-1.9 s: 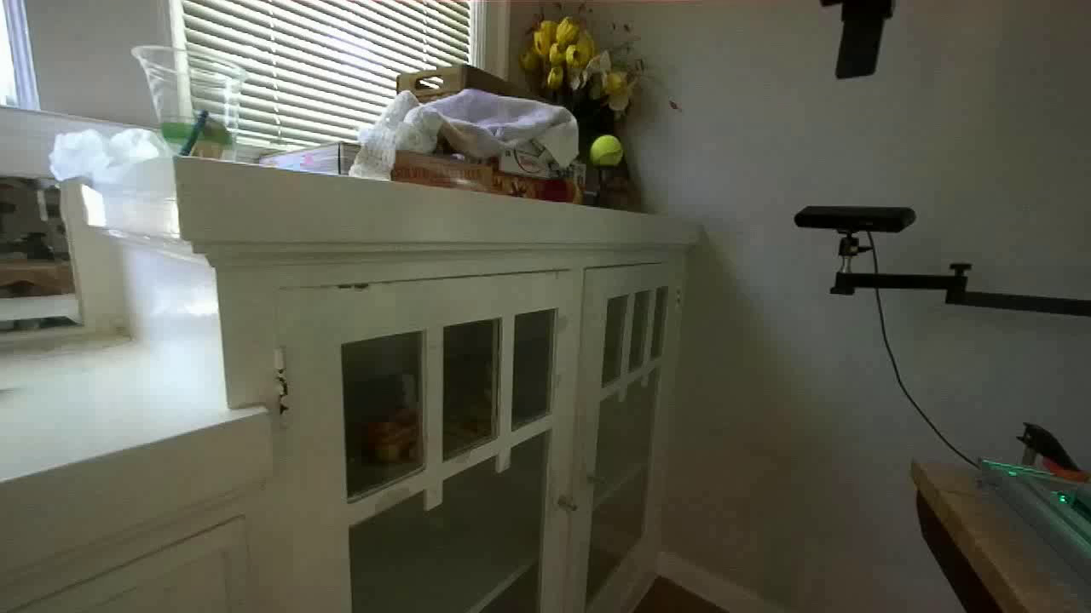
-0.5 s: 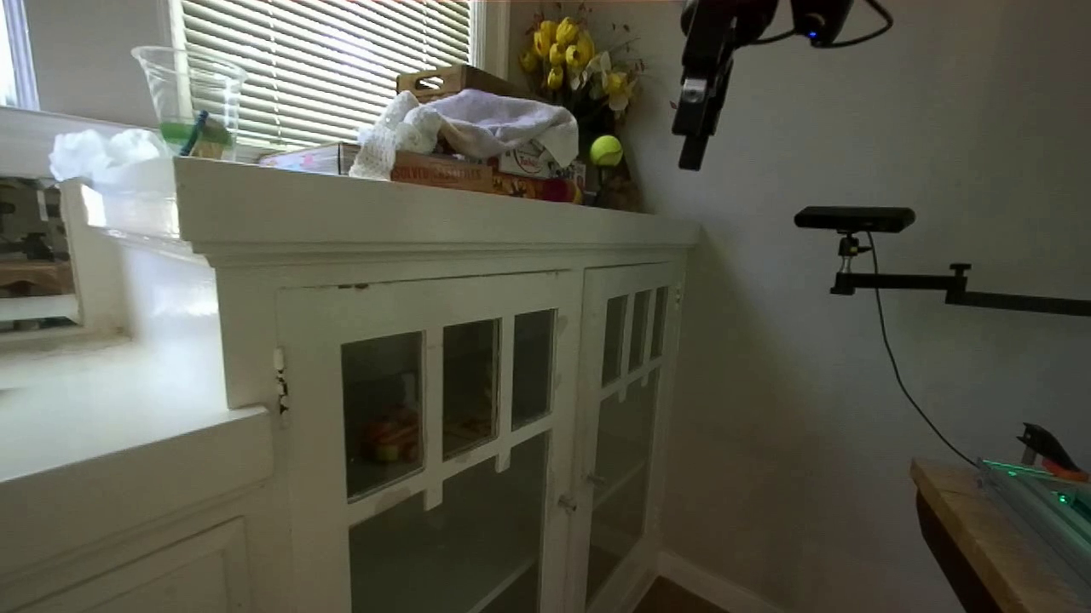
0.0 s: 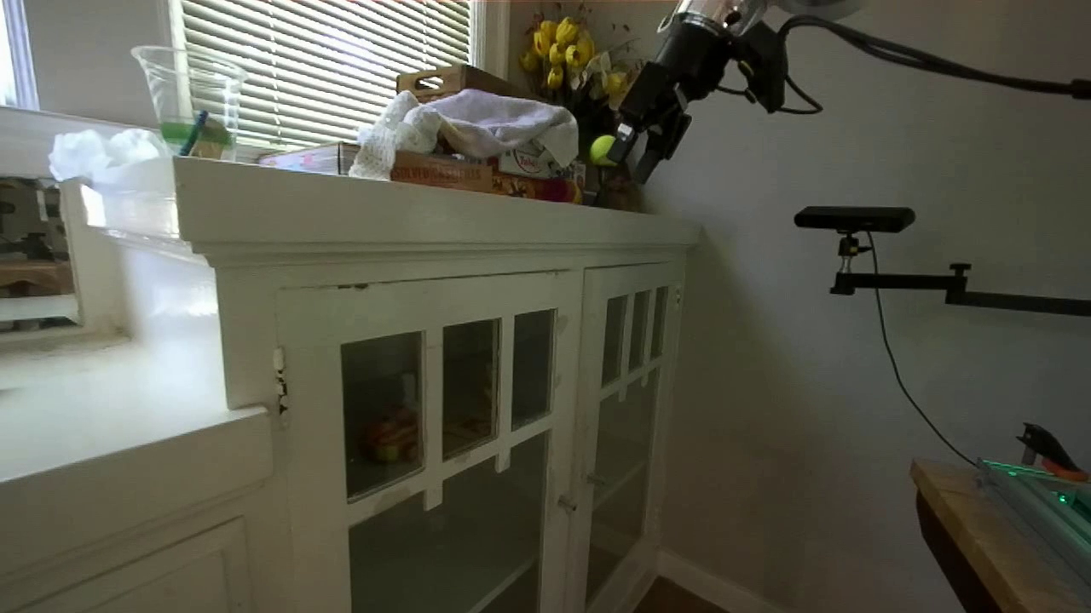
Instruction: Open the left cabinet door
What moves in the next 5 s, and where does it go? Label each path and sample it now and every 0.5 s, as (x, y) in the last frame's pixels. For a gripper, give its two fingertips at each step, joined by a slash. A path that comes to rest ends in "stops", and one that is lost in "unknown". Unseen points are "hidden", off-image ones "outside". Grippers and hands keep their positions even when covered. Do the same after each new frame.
gripper: (637, 182)/(616, 163) (662, 210)/(630, 197) (676, 241)/(632, 227) (660, 245)/(616, 229) (644, 275)/(598, 256) (632, 282)/(585, 259) (625, 289)/(582, 263) (621, 298)/(577, 271) (615, 296)/(571, 269) (603, 287)/(561, 254) (621, 305)/(582, 274)

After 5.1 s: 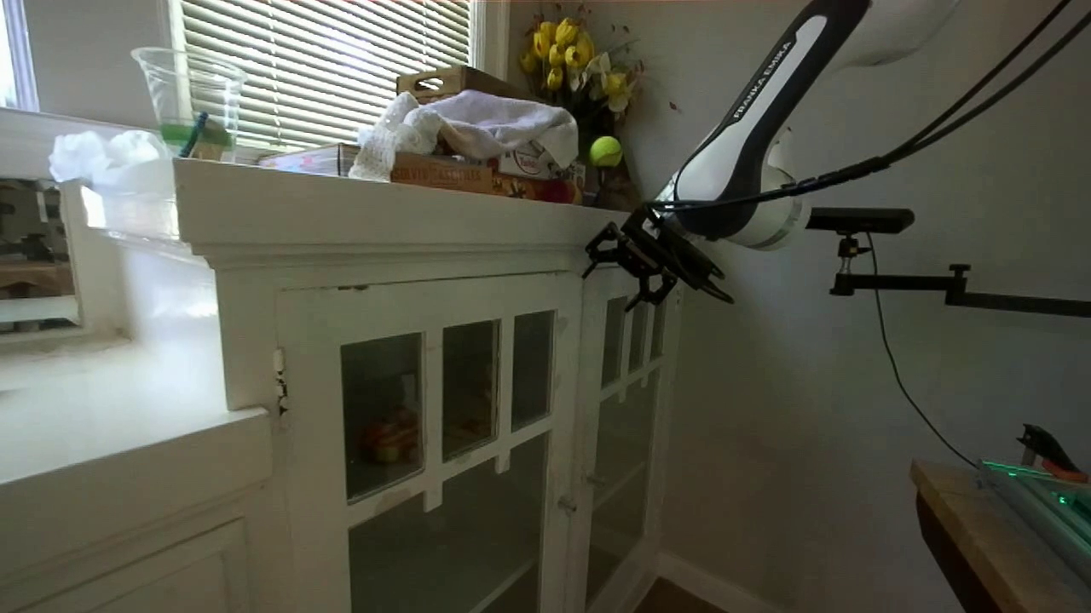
gripper: (624, 307)/(585, 277) (616, 314)/(577, 282) (613, 309)/(576, 276) (609, 300)/(574, 264) (611, 299)/(576, 263) (606, 301)/(572, 265) (605, 307)/(570, 272) (608, 309)/(571, 275) (623, 314)/(582, 280) (609, 289)/(573, 250) (612, 286)/(577, 248)

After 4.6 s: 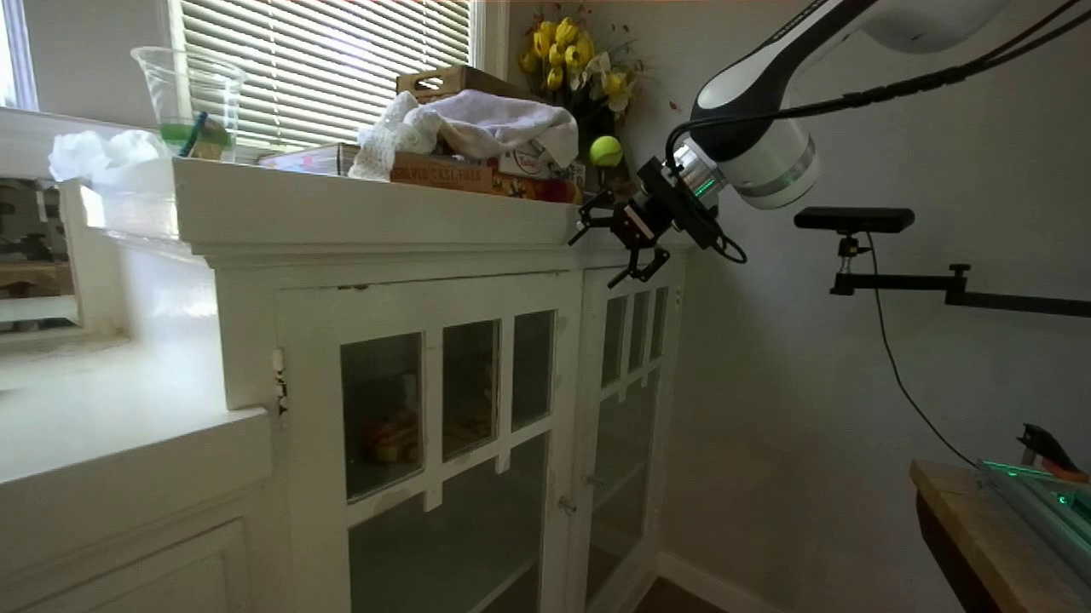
white cabinet door with glass panes: (436, 463) (436, 463) (436, 463) (436, 463) (436, 463) (436, 463) (437, 464) (440, 466) (444, 468) (451, 471) (462, 477)
gripper: (608, 285)/(572, 246) (613, 289)/(579, 251) (613, 303)/(578, 267) (604, 305)/(569, 269) (606, 307)/(570, 272) (607, 306)/(571, 273) (609, 305)/(572, 273) (614, 306)/(576, 273) (626, 308)/(587, 275) (646, 313)/(606, 278) (676, 319)/(633, 282)

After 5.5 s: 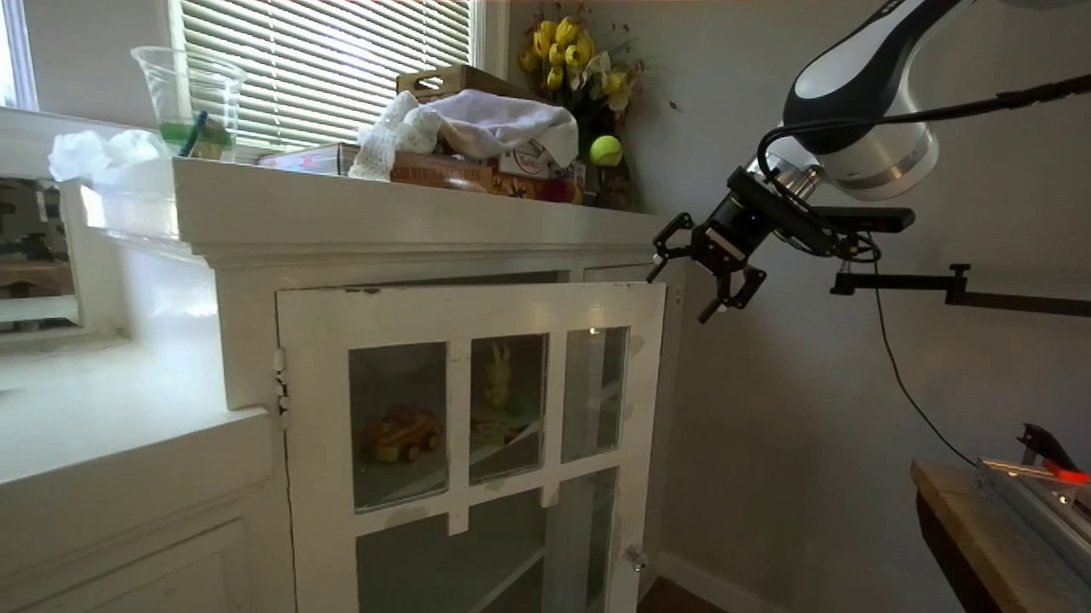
white cabinet door with glass panes: (471, 480) (476, 482) (483, 486) (495, 492) (501, 495) stops
gripper: (698, 321)/(650, 285) (705, 335)/(651, 302) (719, 334)/(661, 308) (761, 326)/(697, 311) (811, 292)/(748, 281) (773, 266)/(717, 244) (698, 271)/(651, 241) (656, 298)/(608, 270) (675, 322)/(622, 299) (684, 333)/(627, 311) (690, 338)/(631, 318)

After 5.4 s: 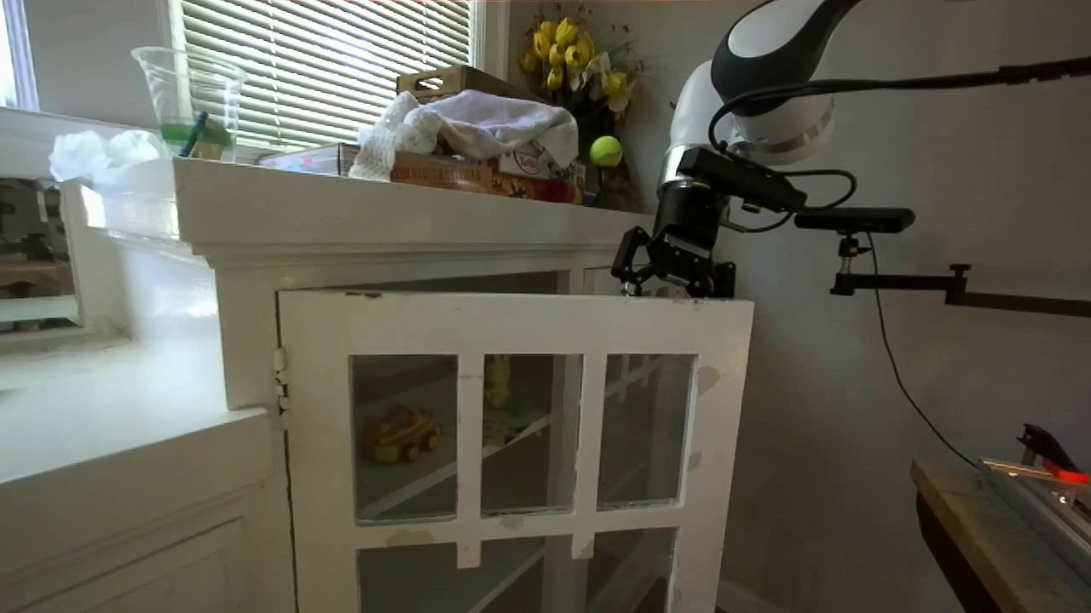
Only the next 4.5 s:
white cabinet door with glass panes: (505, 497) (514, 501) (529, 509) (543, 517) (555, 525) (569, 536) (575, 547) stops
gripper: (696, 341)/(633, 322) (715, 351)/(644, 332) (750, 365)/(666, 348) (772, 386)/(675, 362) (729, 384)/(624, 343) (720, 421)/(601, 368) (748, 483)/(607, 420) (740, 496)/(610, 442) (733, 435)/(644, 422) (725, 357)/(657, 351)

